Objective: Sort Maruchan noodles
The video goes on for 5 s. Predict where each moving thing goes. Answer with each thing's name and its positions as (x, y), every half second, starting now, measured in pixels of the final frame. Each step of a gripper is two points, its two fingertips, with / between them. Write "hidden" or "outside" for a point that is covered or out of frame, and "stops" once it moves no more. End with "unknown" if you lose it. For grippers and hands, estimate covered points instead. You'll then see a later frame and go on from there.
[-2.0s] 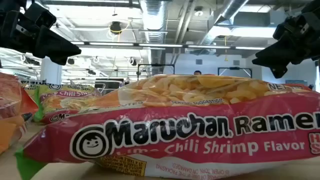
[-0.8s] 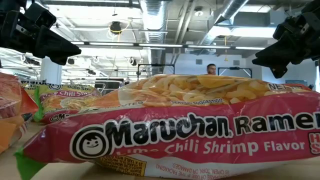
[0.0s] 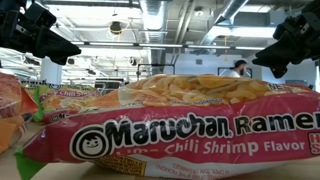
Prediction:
robot's right gripper: (254, 57)/(251, 64) (254, 57)/(251, 64) (254, 58)/(250, 63) (254, 58)/(250, 63) (250, 33)/(247, 40) outside outside outside outside/(248, 12) (254, 22)/(252, 39) (262, 53)/(262, 67)

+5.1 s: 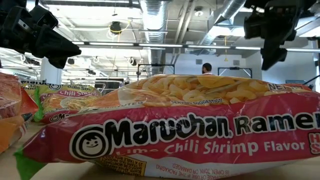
orange ramen packet: (287, 99) (287, 99) (289, 100) (296, 100) (271, 84) (240, 64) (213, 50) (210, 59) (208, 70) (207, 82) hidden
robot's right gripper: (262, 59)/(262, 72) (279, 81)/(280, 91) (296, 96)/(291, 103) (305, 105)/(303, 107) (288, 87)/(288, 87) (232, 47)/(232, 47) (215, 48)/(215, 48) (211, 53)/(211, 53) (210, 74)/(210, 74) (213, 92)/(213, 92) (211, 94)/(211, 93)

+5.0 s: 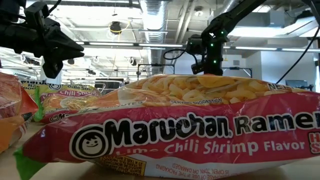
robot's left gripper: (84, 54)/(83, 51) (84, 54)/(83, 51) (85, 45)/(84, 42) (81, 12)/(80, 8) outside outside (93, 18)/(93, 6) (87, 44)/(89, 33) (83, 71)/(87, 60) (80, 89)/(84, 78) (74, 102)/(81, 93)
robot's right gripper: (211, 94)/(211, 93) (214, 93)/(214, 89) (217, 78)/(218, 75) (212, 61)/(214, 59) (200, 30)/(204, 29) outside outside outside outside stops

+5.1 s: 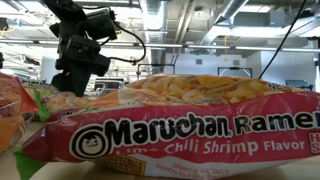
pink lime chili shrimp ramen packet: (73, 108) (77, 109) (84, 100) (96, 76) (108, 52) (113, 60) (112, 78) (111, 91) (112, 95) hidden hidden
robot's left gripper: (74, 105)/(80, 97) (77, 107)/(79, 106) (88, 95)/(88, 95) (97, 66)/(97, 66) (107, 44)/(107, 44) (116, 50)/(116, 50) (112, 71)/(112, 71) (114, 84)/(114, 84) (115, 86)/(115, 86) (113, 84)/(112, 85) (115, 62)/(116, 62)

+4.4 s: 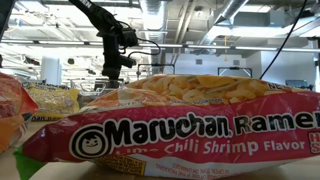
yellow ramen packet: (309, 110) (309, 110) (309, 110) (309, 110) (309, 110) (309, 110) (310, 111) (311, 112) (312, 113) (308, 101) (278, 59)
robot's left gripper: (114, 85)/(114, 86) (112, 67)/(112, 67) (120, 46)/(120, 45) (109, 23)/(108, 21) (99, 11)/(99, 8) (97, 7)/(97, 3) (94, 8)/(94, 4) (95, 9)/(94, 6) (94, 9)/(94, 6) (94, 9)/(94, 6) (92, 11)/(92, 8)
robot's right gripper: outside outside outside outside outside/(316, 28) outside outside outside outside outside (282, 39)/(282, 39)

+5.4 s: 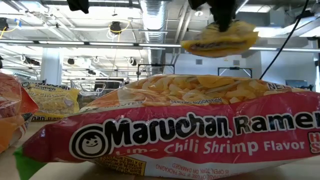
yellow ramen packet: (220, 40) (189, 50) (173, 49) (170, 64) hidden hidden hidden hidden hidden hidden hidden
robot's left gripper: (88, 12)/(87, 9) (88, 12)/(87, 9) (92, 11)/(92, 8) (93, 14)/(93, 11) (94, 15)/(95, 13) (94, 15)/(95, 13) (94, 16)/(95, 14) (94, 17)/(95, 14) (91, 21)/(95, 15) (93, 16)/(95, 6) (99, 1)/outside
robot's right gripper: (223, 34)/(223, 34) (192, 45)/(192, 45) (176, 45)/(176, 45) (172, 59)/(172, 59) (173, 80)/(173, 80) (174, 92)/(174, 92) (174, 93)/(174, 91) (171, 80)/(171, 77) (167, 47)/(167, 44) (180, 15)/(182, 13) outside

